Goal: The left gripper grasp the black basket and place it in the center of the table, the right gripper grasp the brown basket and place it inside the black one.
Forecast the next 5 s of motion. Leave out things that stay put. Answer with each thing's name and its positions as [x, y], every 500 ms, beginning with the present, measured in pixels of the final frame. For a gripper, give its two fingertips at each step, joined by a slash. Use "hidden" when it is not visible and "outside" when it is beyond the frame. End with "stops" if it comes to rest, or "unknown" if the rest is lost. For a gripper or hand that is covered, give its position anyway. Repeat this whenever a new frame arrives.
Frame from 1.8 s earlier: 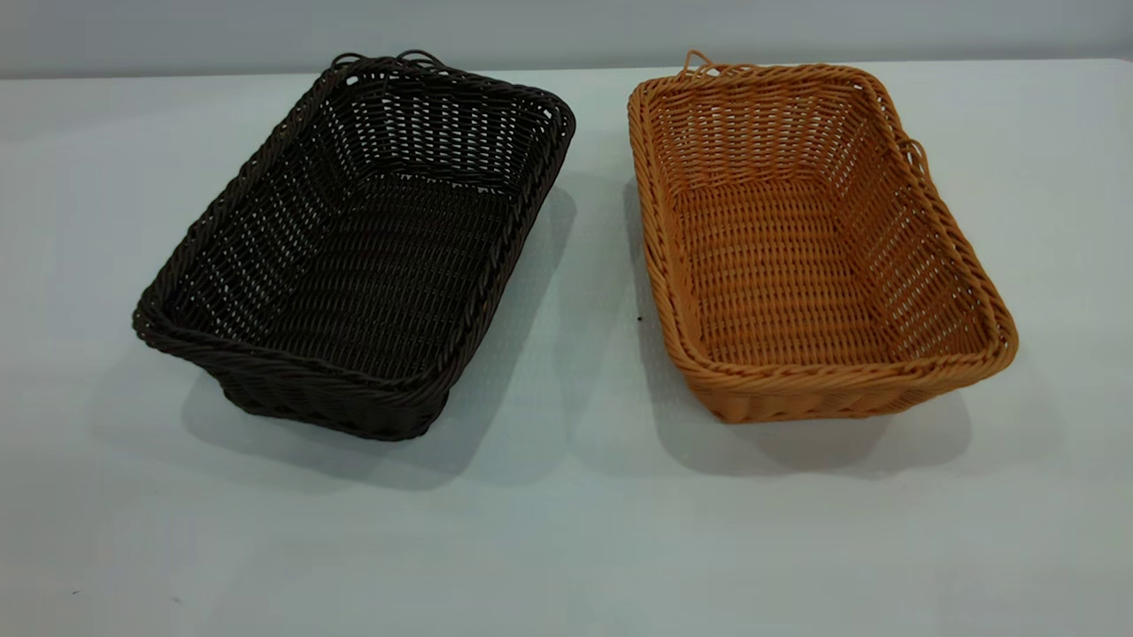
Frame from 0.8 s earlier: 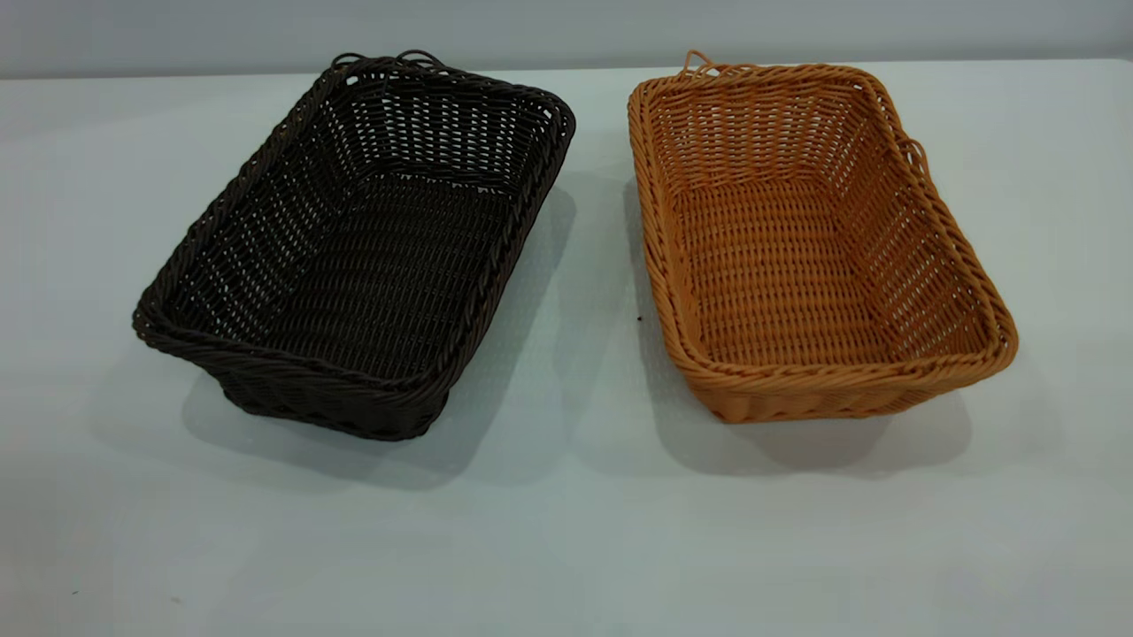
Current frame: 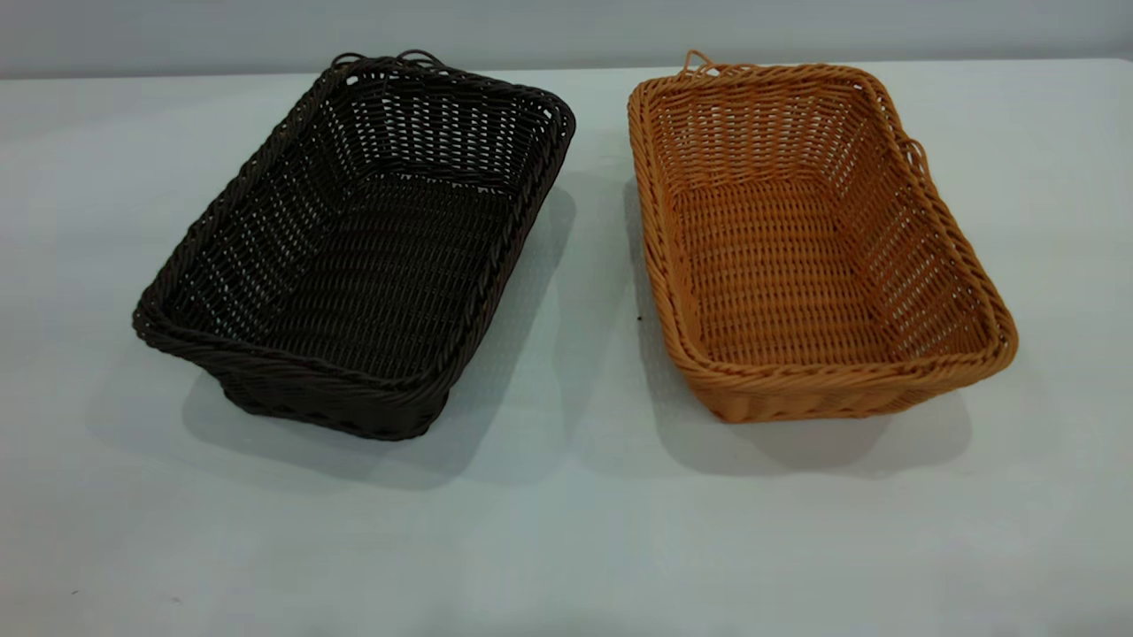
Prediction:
black wicker basket: [361, 246] [361, 246] [361, 246] [361, 246] [361, 246] [361, 246] [361, 246] [373, 242] [425, 256] [500, 294] [531, 300]
brown wicker basket: [809, 242] [809, 242] [809, 242] [809, 242] [809, 242] [809, 242] [809, 242] [816, 198] [827, 102] [834, 4] [832, 4]
robot's left gripper: outside outside outside outside outside [126, 114]/[198, 123] [219, 223]/[281, 231] [265, 255]/[275, 256] [331, 224]/[336, 229] [505, 231]/[504, 240] [522, 216]/[522, 237]
robot's right gripper: outside [918, 191]/[1000, 286] [776, 291]/[814, 394] [769, 343]/[806, 434] [759, 366]/[791, 442] [761, 374]/[791, 448] [760, 375]/[792, 447] [777, 400]/[782, 410] [900, 73]/[904, 83] outside outside

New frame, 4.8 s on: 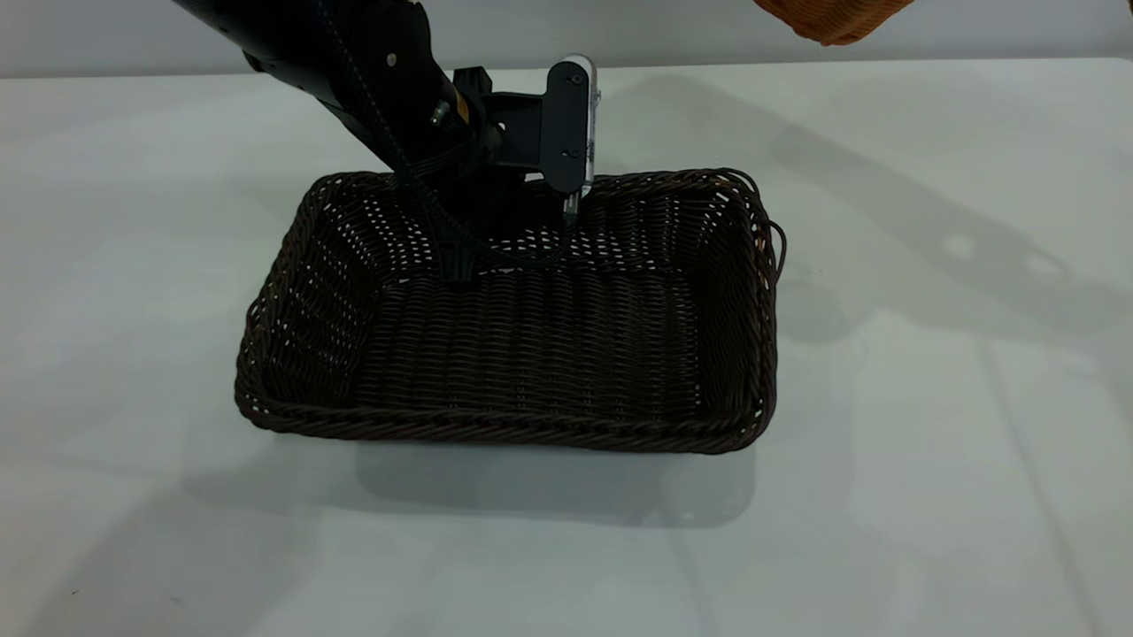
black wicker basket: [513, 311] [558, 283] [559, 270] stops
brown wicker basket: [832, 4] [832, 4] hidden [743, 14] [601, 120] [511, 194] [525, 204] [539, 213] [552, 219] [562, 219] [565, 219]
robot's left gripper: [517, 227]/[516, 238] [530, 183]/[538, 225] [486, 36]/[506, 84] outside outside outside outside outside outside outside outside
robot's right gripper: outside outside outside [922, 12]/[930, 21] [730, 194]/[740, 197] [739, 230]/[749, 232] [766, 208]/[776, 210] [750, 239]/[761, 242] [726, 238]/[782, 254] [748, 244]/[823, 260] outside

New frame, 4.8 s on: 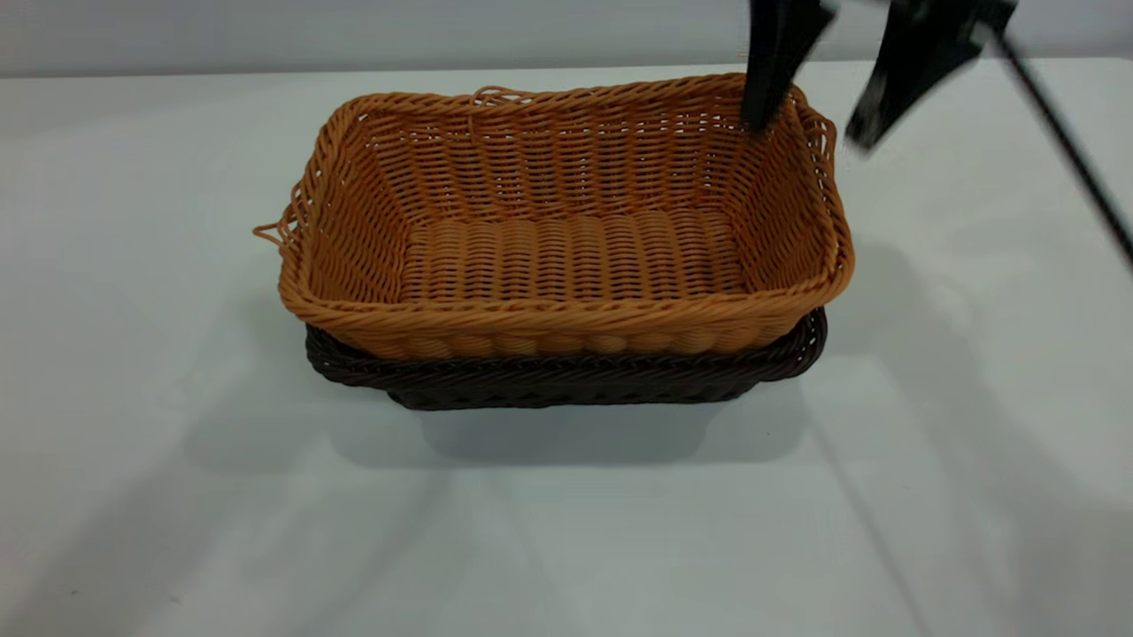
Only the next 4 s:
robot's right gripper: [763, 118]/[839, 135] outside outside outside outside outside outside stops

